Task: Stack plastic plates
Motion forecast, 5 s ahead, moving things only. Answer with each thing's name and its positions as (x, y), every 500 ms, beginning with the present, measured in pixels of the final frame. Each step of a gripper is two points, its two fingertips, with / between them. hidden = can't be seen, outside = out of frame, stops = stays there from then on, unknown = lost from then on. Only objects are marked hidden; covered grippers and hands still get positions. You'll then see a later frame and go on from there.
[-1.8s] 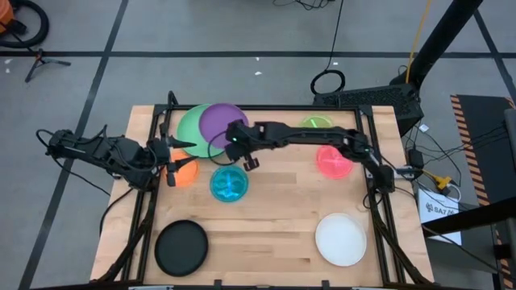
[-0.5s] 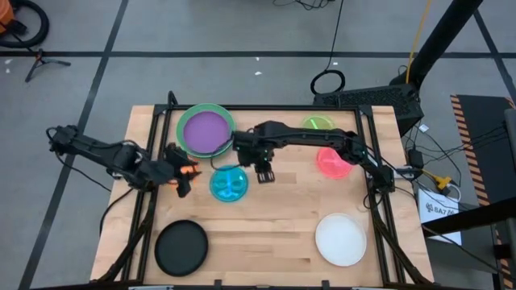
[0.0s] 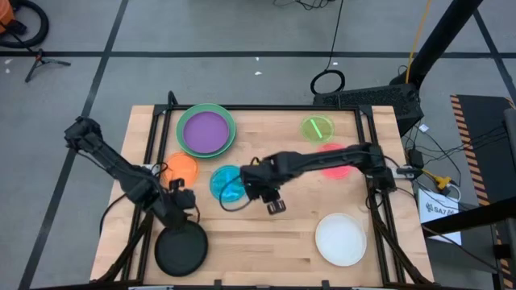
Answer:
black plate: (181, 248) (181, 248) (181, 248) (184, 250) (186, 252) (196, 244) (211, 188) (213, 162) (210, 148) (208, 134) (208, 134)
robot's left gripper: (192, 205)/(192, 215) (190, 219)/(189, 229) (196, 217)/(195, 227) (199, 221)/(197, 231) (197, 225)/(195, 230) (199, 219)/(199, 219) (200, 171)/(200, 171) (190, 116)/(190, 117) (189, 114)/(191, 116) (219, 119)/(220, 121) (234, 186)/(233, 189)
robot's right gripper: (263, 197)/(261, 191) (267, 188)/(266, 182) (275, 189)/(274, 182) (277, 191)/(276, 185) (276, 191)/(275, 184) (276, 191)/(275, 185) (278, 192)/(277, 185) (280, 191)/(279, 184) (278, 191)/(278, 185) (277, 206)/(279, 201) (290, 233)/(294, 230)

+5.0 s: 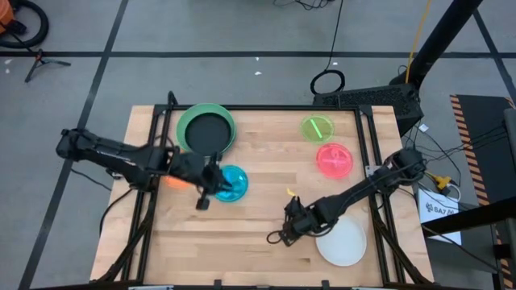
white plate: (341, 239) (341, 239) (341, 239) (340, 238) (315, 201) (279, 162) (228, 129) (214, 127) (210, 133) stops
robot's left gripper: (234, 186)/(233, 189) (229, 196)/(228, 200) (228, 197)/(227, 200) (222, 194)/(221, 197) (218, 195)/(217, 199) (219, 181)/(219, 184) (200, 149)/(201, 153) (191, 139)/(193, 142) (191, 139)/(193, 142) (191, 139)/(193, 143) (191, 145)/(193, 148)
robot's right gripper: (290, 233)/(294, 230) (311, 259)/(318, 257) (315, 250)/(321, 248) (315, 247)/(316, 246) (310, 227)/(310, 227) (281, 181)/(281, 181) (235, 148)/(235, 148) (228, 146)/(228, 146) (227, 142)/(226, 139) (229, 139)/(228, 133) (252, 150)/(251, 145)

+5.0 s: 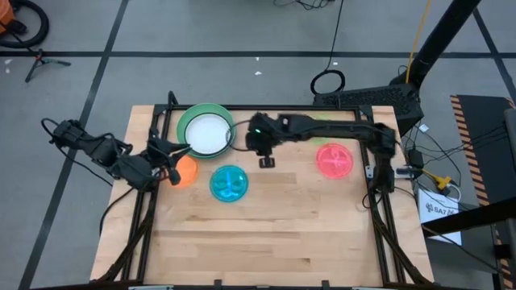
robot's left gripper: (191, 145)/(193, 148) (209, 169)/(210, 173) (223, 187)/(223, 190) (219, 186)/(219, 189) (217, 192)/(217, 195) (215, 190)/(216, 193) (216, 188)/(216, 191) (215, 188)/(215, 191) (219, 188)/(220, 191) (224, 194)/(225, 197) (218, 187)/(219, 191)
robot's right gripper: (252, 150)/(251, 145) (256, 166)/(257, 161) (252, 176)/(253, 172) (252, 177)/(253, 172) (252, 177)/(254, 171) (251, 176)/(252, 171) (245, 178)/(247, 173) stops

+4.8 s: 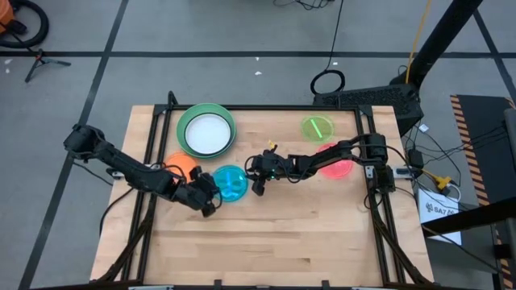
translucent blue plate: (229, 184) (229, 184) (229, 184) (229, 184) (229, 184) (229, 184) (229, 184) (229, 184) (228, 185) (227, 190) (225, 194)
robot's left gripper: (220, 189)/(221, 192) (216, 182)/(220, 190) (210, 175)/(215, 186) (209, 176)/(215, 186) (211, 176)/(216, 185) (211, 176)/(217, 186) (211, 175)/(217, 185) (211, 176)/(217, 186) (212, 178)/(216, 185) (213, 180)/(215, 183) (216, 180)/(216, 180)

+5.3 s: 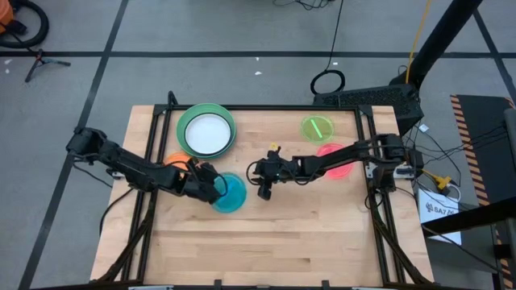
translucent blue plate: (227, 193) (222, 161) (206, 122) (207, 127) (208, 130) stops
translucent pink plate: (335, 160) (335, 160) (335, 160) (335, 160) (335, 160) (335, 160) (335, 160) (335, 160) (333, 160) (326, 156) (316, 150)
robot's left gripper: (218, 176)/(218, 176) (211, 146)/(211, 146) (194, 108)/(194, 108) (197, 112)/(198, 112) (197, 112)/(198, 112) (198, 112)/(202, 116) (213, 136)/(215, 142) (212, 136)/(215, 142) (210, 131)/(213, 138) (205, 144)/(208, 150) (202, 158)/(204, 165)
robot's right gripper: (250, 179)/(252, 174) (261, 173)/(263, 167) (261, 172)/(263, 167) (261, 172)/(263, 167) (261, 170)/(263, 165) (267, 173)/(269, 168) (306, 170)/(310, 166) (315, 165)/(320, 161) (312, 165)/(317, 162) stops

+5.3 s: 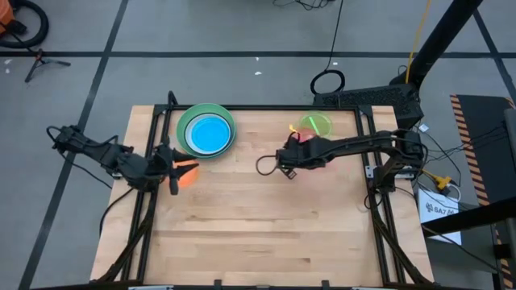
translucent pink plate: (310, 146) (264, 132) (228, 124) (210, 127) (208, 132) stops
robot's left gripper: (198, 158)/(200, 165) (189, 146)/(191, 153) stops
robot's right gripper: (300, 155)/(300, 155) (257, 139)/(257, 139) (224, 137)/(224, 137) (218, 139)/(218, 139) (217, 144)/(218, 140) (218, 143)/(220, 135) (218, 144)/(221, 136) (249, 142)/(253, 135) (281, 137)/(285, 130) (298, 133)/(303, 127) (300, 134)/(305, 129)

